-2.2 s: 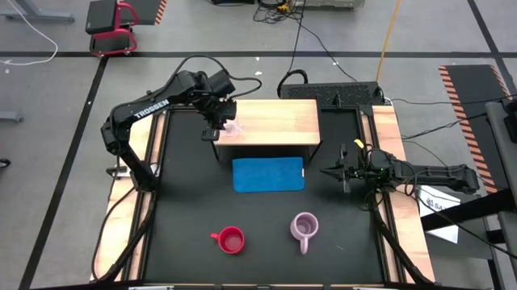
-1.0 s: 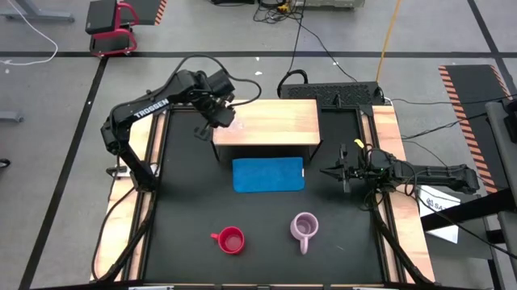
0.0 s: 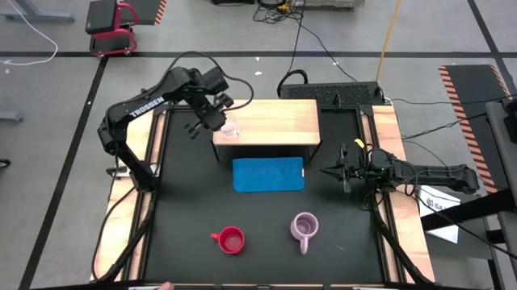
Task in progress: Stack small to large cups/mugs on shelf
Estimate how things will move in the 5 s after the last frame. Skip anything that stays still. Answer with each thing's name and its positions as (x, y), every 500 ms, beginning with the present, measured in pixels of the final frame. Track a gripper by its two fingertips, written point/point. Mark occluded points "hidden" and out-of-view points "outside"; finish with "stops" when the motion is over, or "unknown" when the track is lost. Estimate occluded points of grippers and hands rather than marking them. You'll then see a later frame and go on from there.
left gripper: (218, 130)/(222, 126) (219, 130)/(223, 126) (221, 129)/(225, 125) (221, 129)/(225, 125) (221, 129)/(226, 125) (221, 130)/(227, 125) (222, 131)/(229, 124) (222, 132)/(230, 123) (223, 134)/(233, 126) (226, 134)/(236, 125) (228, 133)/(239, 121)

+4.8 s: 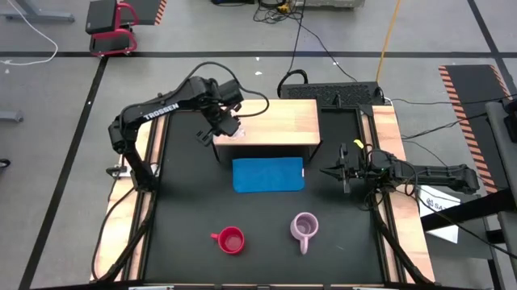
left gripper: (229, 134)/(239, 123) (228, 132)/(239, 118) (227, 129)/(234, 116) (226, 127)/(229, 114) (220, 131)/(222, 119) (212, 140)/(212, 128) (207, 145)/(207, 134) stops
right gripper: (320, 171)/(320, 169) (320, 171)/(320, 169) (320, 170)/(320, 168) (320, 169)/(321, 168) (319, 166)/(321, 164) (318, 162)/(322, 159) (313, 156)/(317, 153) (301, 148)/(302, 146) (289, 142)/(289, 140) (277, 136)/(277, 135) (264, 132)/(264, 131)

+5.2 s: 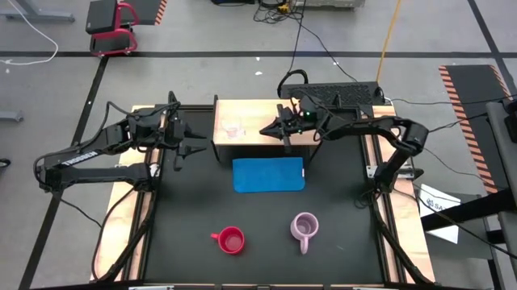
left gripper: (208, 148)/(208, 137) (207, 150)/(208, 139) (208, 149)/(208, 138) (206, 151)/(208, 140) (207, 152)/(208, 141) (206, 153)/(207, 142) (206, 155)/(207, 143) (206, 158)/(208, 147) stops
right gripper: (259, 133)/(259, 131) (255, 134)/(255, 132) (250, 135)/(250, 134) (247, 130)/(247, 128) (244, 134)/(244, 132) (243, 136)/(243, 135) (242, 139)/(242, 137) (243, 138)/(243, 136) (245, 134)/(245, 133) (242, 136)/(242, 135) (239, 140)/(239, 139)

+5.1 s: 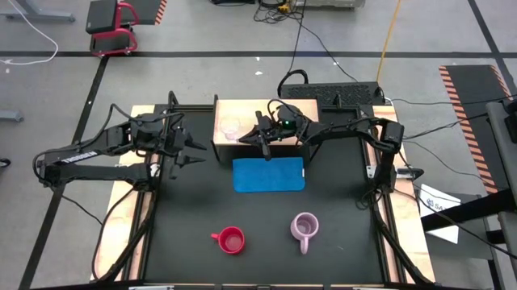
left gripper: (205, 160)/(208, 148) (205, 160)/(208, 148) (205, 160)/(208, 148) (205, 160)/(208, 148) (205, 160)/(208, 148) (205, 160)/(208, 148) (205, 160)/(208, 148) (205, 160)/(208, 149) (206, 164)/(208, 152) (201, 164)/(203, 152) (195, 162)/(196, 150)
right gripper: (238, 141)/(238, 139) (236, 144)/(236, 143) (235, 143)/(235, 142) (233, 143)/(233, 141) (233, 143)/(233, 141) (233, 143)/(233, 142) (235, 144)/(235, 143) (247, 139)/(247, 138) (266, 144)/(266, 143) (289, 148)/(290, 145) (306, 153)/(310, 149)

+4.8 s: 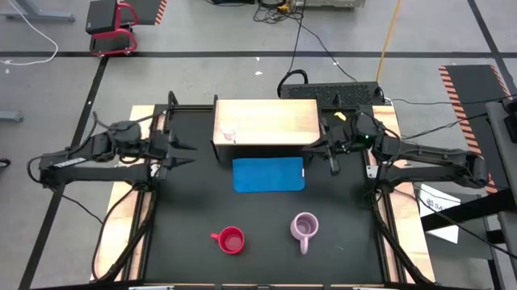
left gripper: (195, 160)/(197, 149) (193, 163)/(195, 152) (191, 166)/(192, 155) (187, 168)/(190, 157) (192, 170)/(193, 160) (200, 172)/(201, 163) (197, 181)/(200, 172) (194, 190)/(200, 180) (199, 194)/(204, 185) (207, 201)/(213, 191) (206, 209)/(214, 199)
right gripper: (301, 151)/(305, 147) (312, 156)/(317, 152) (323, 161)/(329, 157) (327, 166)/(334, 163) stops

